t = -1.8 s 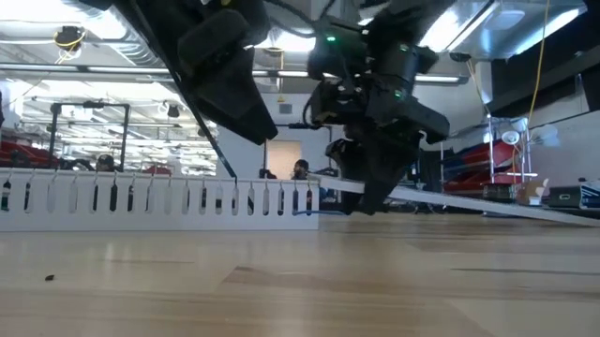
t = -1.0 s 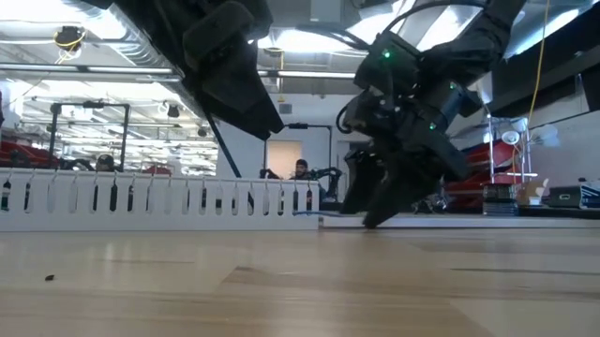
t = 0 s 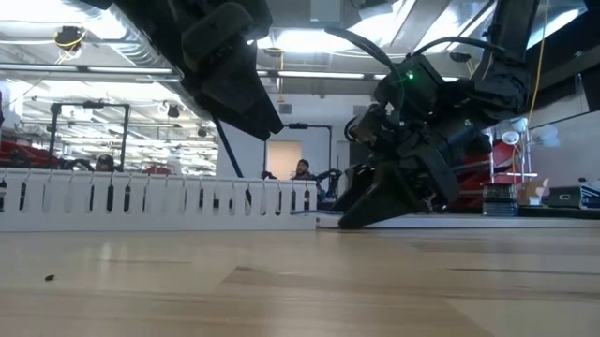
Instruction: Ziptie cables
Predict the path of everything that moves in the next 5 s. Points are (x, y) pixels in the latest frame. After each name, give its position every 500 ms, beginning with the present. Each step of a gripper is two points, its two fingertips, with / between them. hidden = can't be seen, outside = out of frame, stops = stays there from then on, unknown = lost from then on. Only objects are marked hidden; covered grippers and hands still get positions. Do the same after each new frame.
long white duct cover: (458, 222) (461, 217) (469, 199) (467, 197) (456, 183) (435, 179) (433, 192) (429, 197) (407, 193) (388, 189) (387, 189)
black cable: (216, 119) (216, 119) (215, 119) (211, 120) (195, 115) (186, 112) (186, 112) (185, 112) (177, 112) (167, 112) (161, 112)
blue zip tie: (318, 212) (317, 212) (317, 212) (317, 211) (316, 211) (316, 211) (315, 211) (314, 211) (310, 210) (303, 210) (300, 210)
robot's left gripper: (268, 138)/(279, 131) (269, 124)/(280, 112) (259, 151)/(270, 142) (250, 189)/(258, 185) (270, 200)/(279, 201) (276, 207)/(283, 207) (276, 207)/(283, 207) (276, 207)/(282, 207) (275, 208)/(281, 208) (270, 203)/(277, 203) (203, 190)/(201, 187)
robot's right gripper: (350, 250)/(335, 245) (357, 223)/(344, 219) (364, 212)/(352, 208) (363, 210)/(350, 206) (353, 196)/(341, 195) (325, 182)/(313, 183) (320, 185)/(310, 185) (309, 189)/(299, 191) (281, 193)/(273, 196) (266, 194)/(259, 198) (267, 197)/(260, 199)

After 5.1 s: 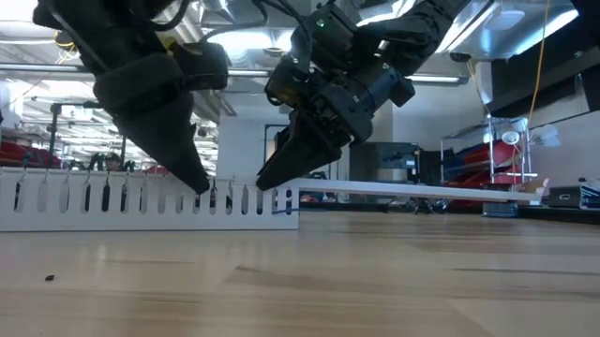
long white duct cover: (387, 189) (387, 189) (373, 186) (363, 185) (363, 185) (359, 185) (338, 183) (338, 184) (338, 184) (332, 183) (322, 180)
black cable: (159, 112) (159, 112) (137, 110) (112, 96) (89, 133) (87, 145) (78, 150) (77, 151) (80, 155) (77, 158) (70, 162)
blue zip tie: (299, 210) (299, 211) (294, 209) (292, 211) (292, 211) (296, 211) (305, 209) (302, 212) (303, 212) (312, 210) (324, 210)
robot's left gripper: (203, 191)/(200, 190) (215, 211)/(217, 216) (220, 211)/(222, 215) (214, 179)/(215, 178) (161, 195)/(155, 192) (170, 212)/(167, 210) (186, 218)/(181, 217) (166, 181)/(158, 176) (123, 195)/(107, 198) (145, 204)/(135, 203) (167, 213)/(159, 212)
robot's right gripper: (267, 197)/(260, 200) (263, 193)/(256, 196) (232, 192)/(228, 197) (226, 190)/(224, 193) (228, 193)/(226, 195) (219, 183)/(218, 187) (190, 183)/(191, 189) (193, 185)/(196, 190) (193, 185)/(196, 190) (189, 180)/(192, 186) (170, 184)/(176, 191)

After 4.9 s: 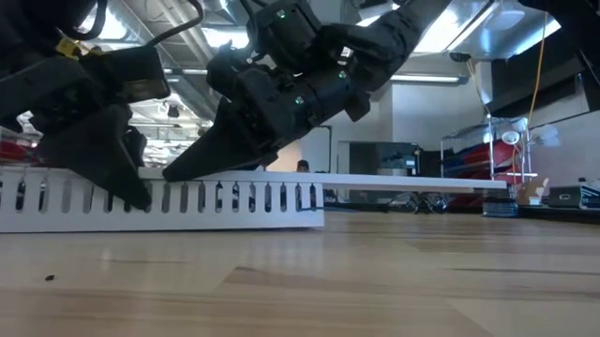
long white duct cover: (322, 180) (321, 183) (321, 183) (321, 183) (318, 182) (307, 181) (292, 180) stops
black cable: (70, 161) (70, 165) (70, 165) (70, 165) (69, 165) (64, 165) (57, 166) stops
robot's left gripper: (165, 214)/(157, 213) (171, 196)/(163, 194) (123, 153)/(102, 149) (104, 185)/(86, 189) (132, 212)/(118, 210) (144, 214)/(132, 212) (155, 212)/(144, 210) (91, 168)/(64, 162) (94, 188)/(72, 191) (90, 181)/(62, 187) (113, 168)/(86, 171)
robot's right gripper: (167, 180)/(173, 188) (172, 185)/(179, 191) (175, 189)/(181, 194) (175, 189)/(181, 194) (174, 188)/(180, 193) (147, 174)/(157, 183) (136, 179)/(146, 187) (139, 185)/(150, 191) stops

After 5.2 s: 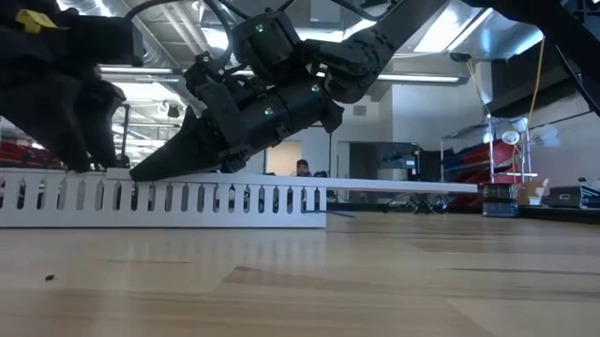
white slotted cable duct: (159, 199) (159, 200) (160, 201) (162, 201) (163, 201) (163, 201) (161, 201) (162, 201) (166, 201) (171, 201) (172, 201)
blue zip tie: (328, 213) (328, 213) (332, 213) (336, 212) (339, 213) (338, 213) (334, 212) (336, 209) (346, 211) (357, 213) (361, 213)
robot's left gripper: (114, 167)/(89, 170) (68, 184)/(41, 178) (51, 210)/(23, 203) (74, 209)/(51, 206) (105, 218)/(85, 219) (117, 221)/(100, 217) (79, 225)/(53, 220) (137, 225)/(123, 223) (174, 224)/(163, 223) (144, 178)/(126, 171) (111, 157)/(88, 145)
robot's right gripper: (138, 183)/(148, 191) (137, 183)/(147, 190) (138, 184)/(147, 190) (127, 171)/(137, 181) (125, 170)/(134, 180) (129, 172)/(138, 180) (133, 176)/(142, 183) (127, 169)/(135, 178) (131, 175)/(139, 181) (132, 177)/(140, 184) (134, 179)/(143, 185)

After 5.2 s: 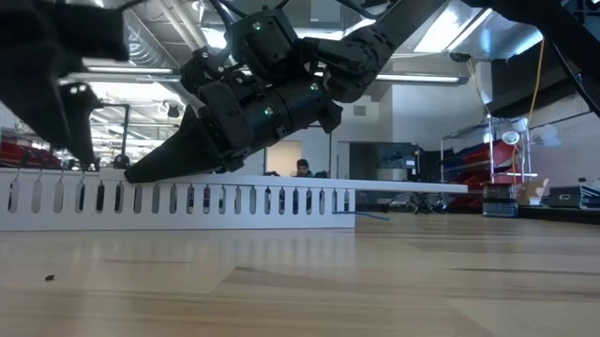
white slotted cable duct: (172, 201) (172, 201) (183, 200) (185, 200) (184, 201) (183, 201) (190, 201) (193, 201) (191, 201) (192, 201) (196, 201)
blue zip tie: (361, 213) (361, 213) (382, 207) (386, 212) (385, 213) (383, 214) (399, 214) (406, 214) (400, 216) (402, 216) (411, 216)
robot's left gripper: (93, 158)/(69, 144) (91, 205)/(67, 195) (119, 216)/(102, 212) (147, 222)/(129, 216) (107, 168)/(84, 149) (82, 201)/(55, 195) (109, 207)/(93, 203) (129, 211)/(116, 208) (102, 173)/(76, 159) (55, 189)/(18, 183) (83, 203)/(68, 198)
robot's right gripper: (134, 179)/(143, 185) (134, 179)/(142, 184) (127, 167)/(135, 177) (131, 172)/(140, 180) (138, 178)/(147, 184) (140, 179)/(148, 184) (133, 174)/(144, 180) (129, 172)/(140, 179) (133, 176)/(145, 181) (136, 179)/(147, 183) (130, 169)/(141, 177)

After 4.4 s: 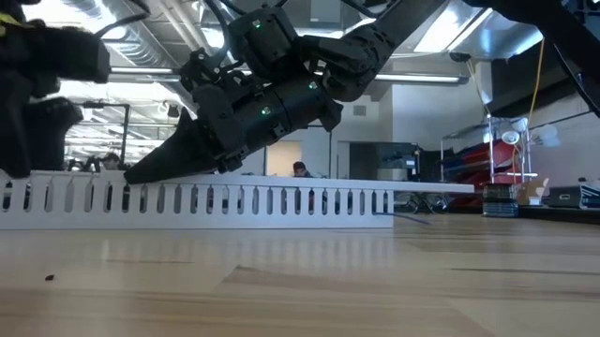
white slotted cable duct: (191, 201) (195, 201) (199, 201) (203, 200) (204, 201) (204, 201) (204, 201) (211, 201) (226, 201) (231, 201) (232, 201)
blue zip tie: (400, 216) (409, 216) (418, 216) (427, 215) (427, 215) (427, 215) (427, 215) (435, 214) (447, 216) stops
robot's left gripper: (55, 179)/(18, 173) (72, 206)/(53, 201) (119, 207)/(107, 203) (91, 186)/(64, 171) (54, 162)/(19, 156) (62, 181)/(29, 180) (71, 189)/(41, 190) (84, 196)/(64, 198) (128, 206)/(115, 208) (111, 191)/(84, 191) (80, 160)/(47, 160)

